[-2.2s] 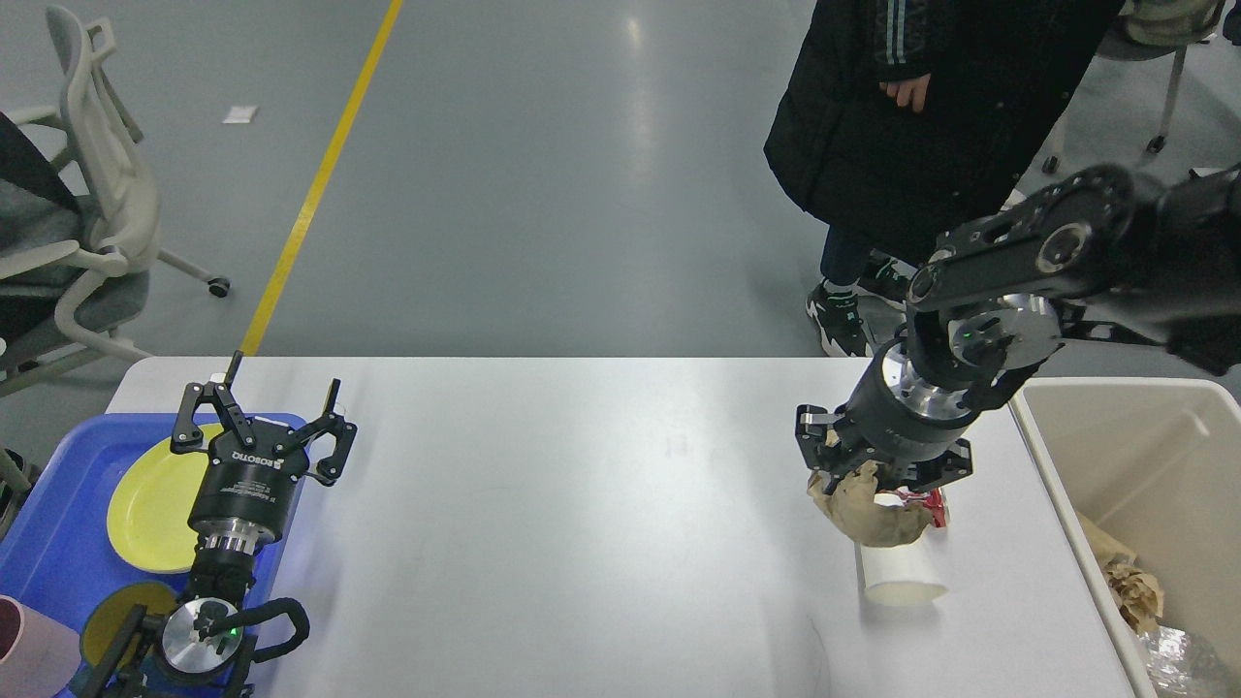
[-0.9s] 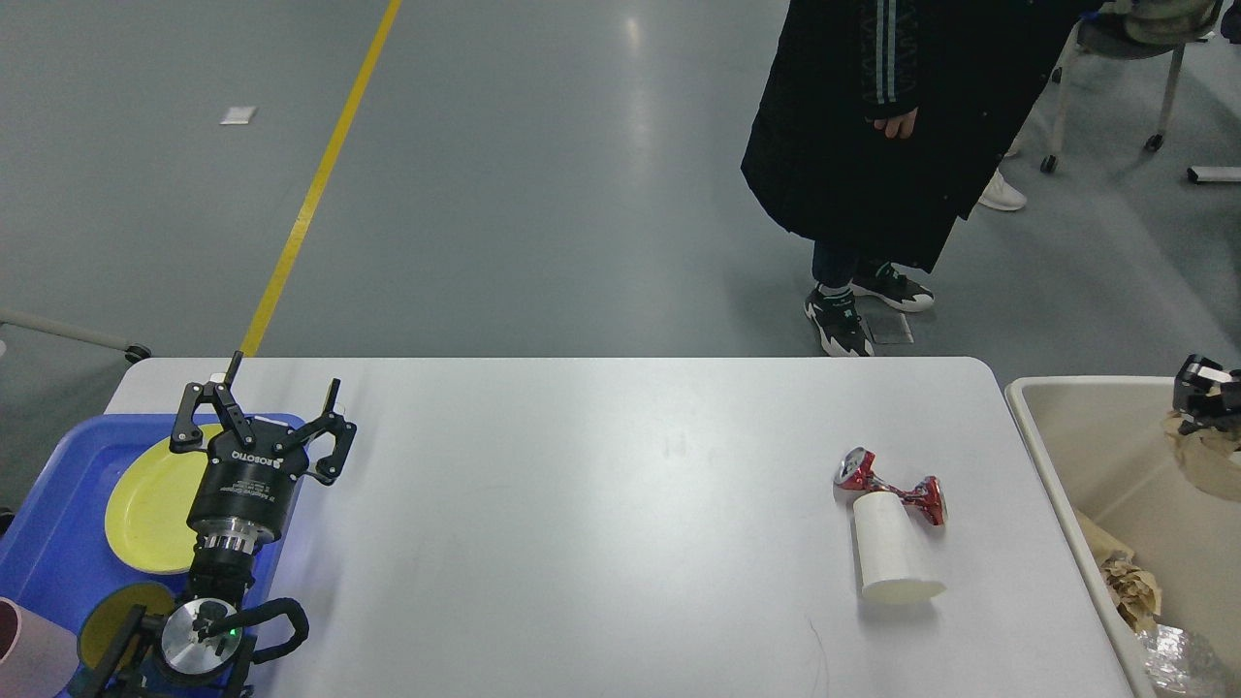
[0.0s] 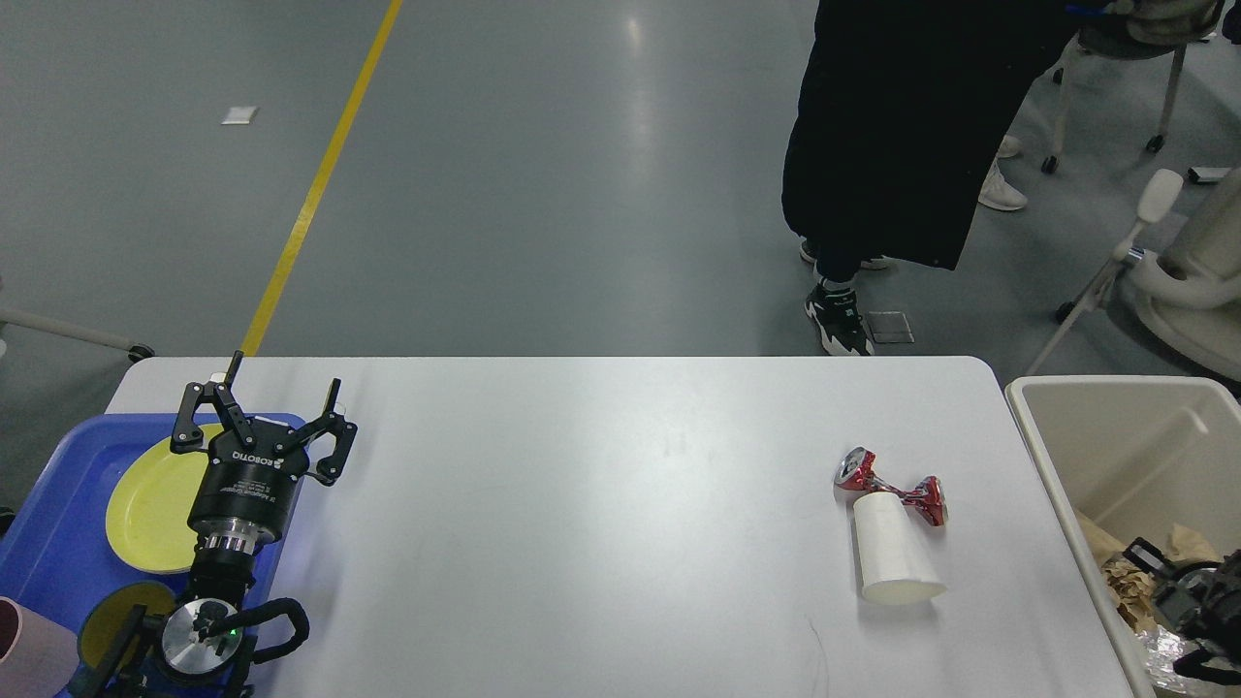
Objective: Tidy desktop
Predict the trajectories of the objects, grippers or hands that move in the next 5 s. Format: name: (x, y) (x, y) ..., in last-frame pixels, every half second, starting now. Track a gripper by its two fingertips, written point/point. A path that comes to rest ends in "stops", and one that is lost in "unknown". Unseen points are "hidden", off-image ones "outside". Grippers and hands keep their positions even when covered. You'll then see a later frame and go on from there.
crumpled brown paper: (1189, 570) (1185, 612) (1183, 653) (1176, 670) stops
robot's right gripper: (1182, 584)/(1182, 584) (1156, 545)/(1234, 603) (1143, 532)/(1220, 588) (1125, 419)/(1213, 465) (948, 325)/(1059, 347) (880, 359)/(1000, 369) (877, 360)/(996, 370) (880, 398)/(989, 410) (857, 442)/(950, 456) (853, 500)/(940, 510) (852, 528)/(934, 532)

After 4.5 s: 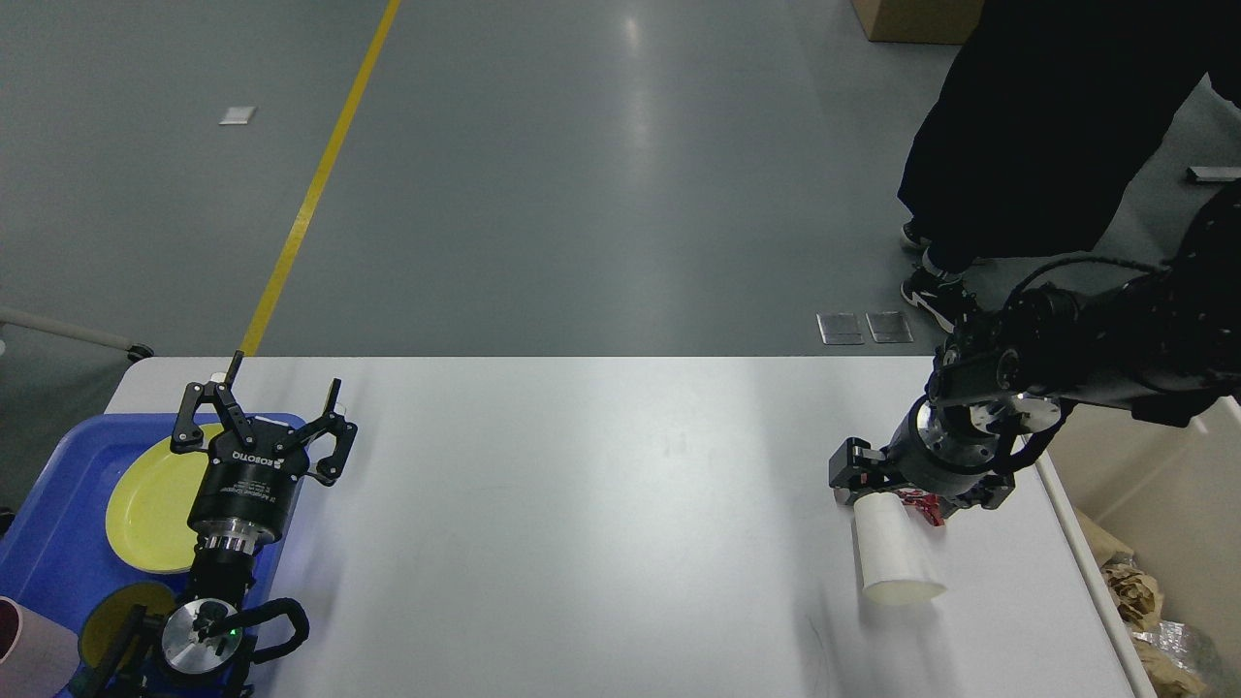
white paper cup: (894, 551) (890, 554) (887, 558) (885, 558) (883, 559) (884, 543) (904, 477) (973, 405) (1088, 379) (1155, 398) (1161, 446)
robot's right gripper: (853, 501)/(939, 511) (853, 530)/(934, 533) (845, 536)/(922, 539) (852, 549)/(919, 548) (877, 563)/(877, 563) (882, 549)/(882, 549) (889, 452)/(889, 452) (942, 402)/(942, 402) (1096, 348)/(1096, 348) (1144, 399)/(1144, 399) (1170, 451)/(1170, 451)

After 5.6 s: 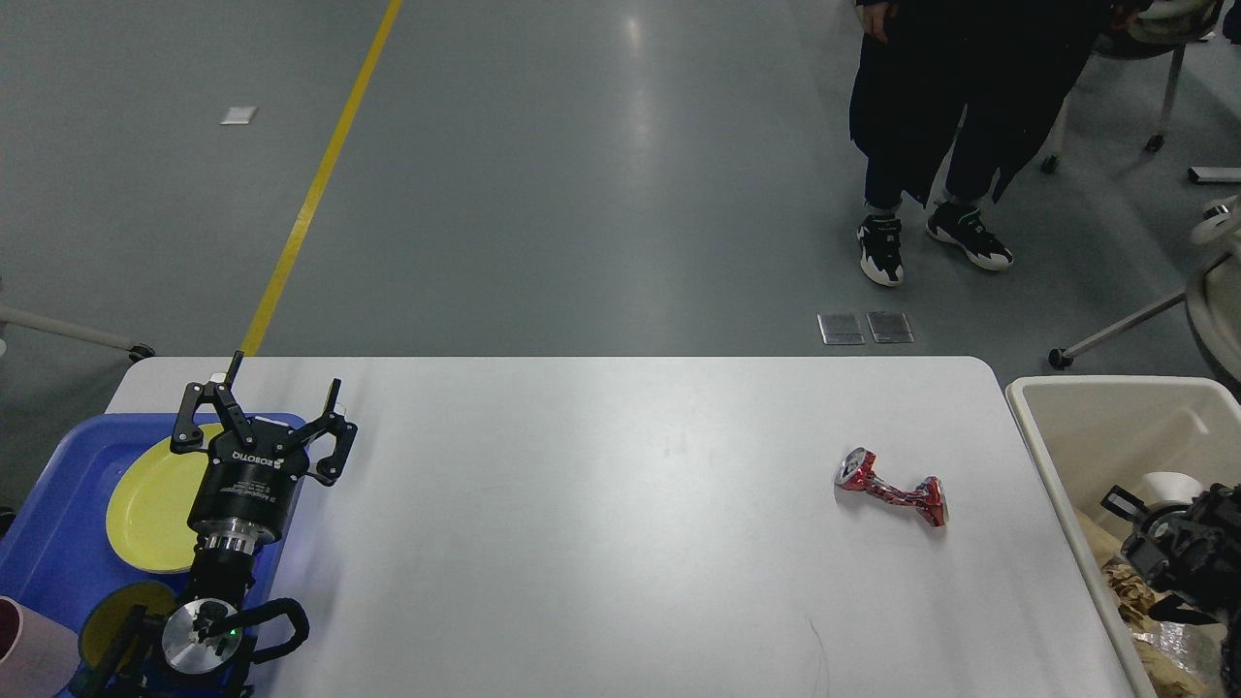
white paper cup: (1169, 502) (1156, 528) hidden hidden hidden hidden hidden hidden hidden hidden hidden
robot's right gripper: (1158, 523)/(1158, 523) (1126, 523)/(1207, 572) (1119, 513)/(1198, 562) (1062, 428)/(1142, 470) (890, 327)/(988, 337) (820, 372)/(930, 366) (820, 343)/(930, 340) (813, 351)/(904, 351) (834, 428)/(899, 397) (852, 479)/(891, 427) (849, 526)/(882, 472)

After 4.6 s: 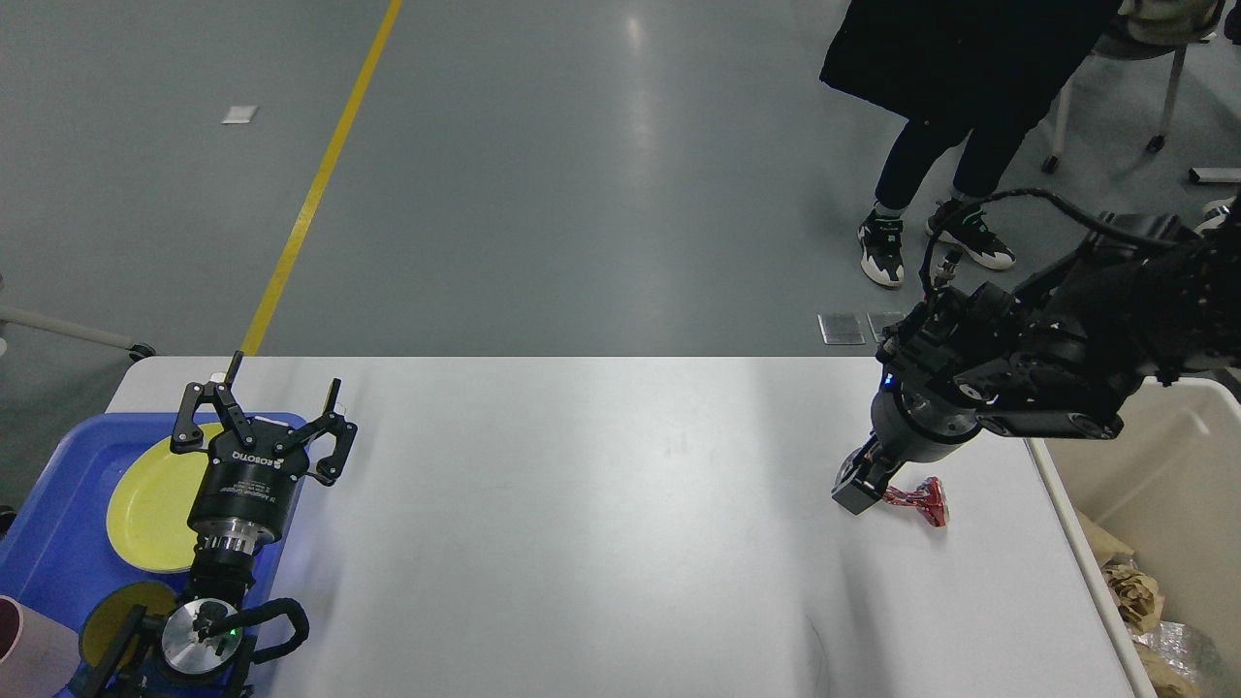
crushed red can: (892, 489) (892, 489) (892, 489) (892, 489) (892, 489) (892, 489) (893, 487) (903, 471) (963, 425) (1015, 399) (1065, 365)
robot's right gripper: (850, 492)/(885, 437) (850, 527)/(882, 474) (869, 506)/(898, 457) (874, 510)/(902, 464) (869, 502)/(893, 464) (866, 503)/(889, 472) (886, 485)/(886, 485) (884, 475)/(884, 475) (919, 406)/(919, 406) (980, 373)/(980, 373) (1054, 331)/(1054, 331)

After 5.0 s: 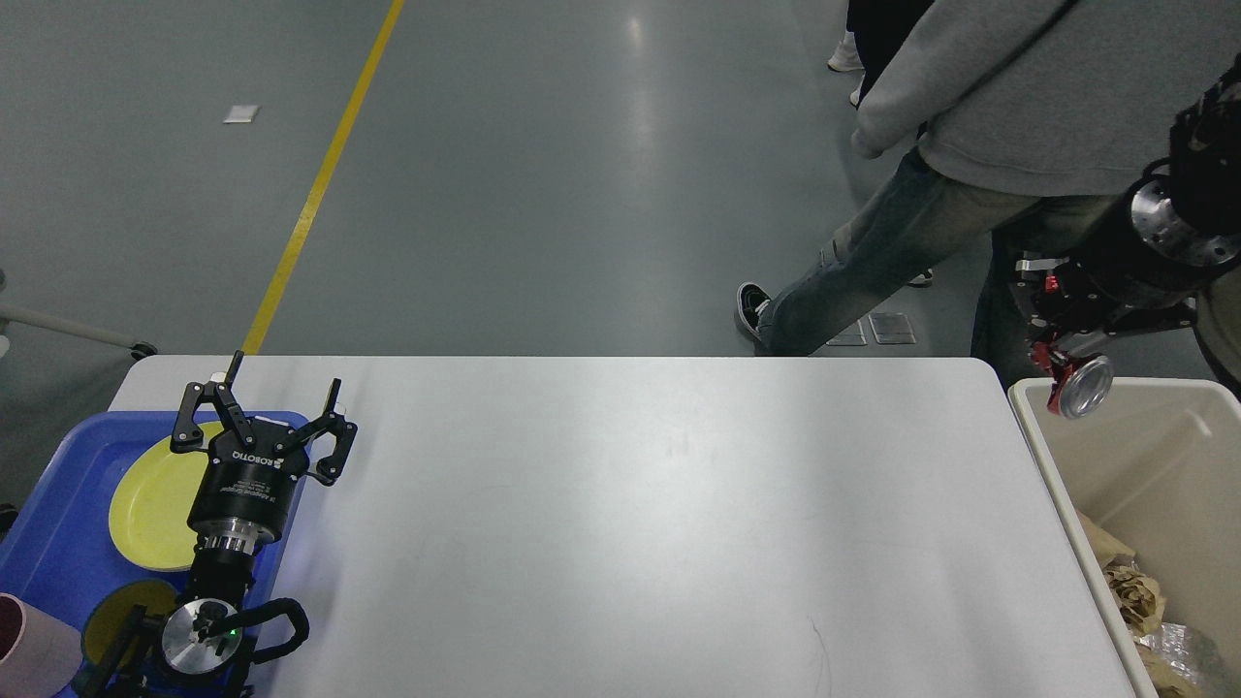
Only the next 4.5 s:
crushed red can: (1067, 364) (1187, 395) (1233, 427) (1231, 489) (1197, 540) (1133, 577) (1121, 585) (1124, 589) (1125, 589) hidden
robot's right gripper: (1057, 329)/(1057, 329) (1194, 334)/(1194, 334) outside outside (1191, 551)/(1211, 562) (1158, 526)/outside (1182, 380)/(1220, 452) (1044, 281)/(1025, 355) (1103, 308)/(1022, 352) (1077, 317)/(999, 360)

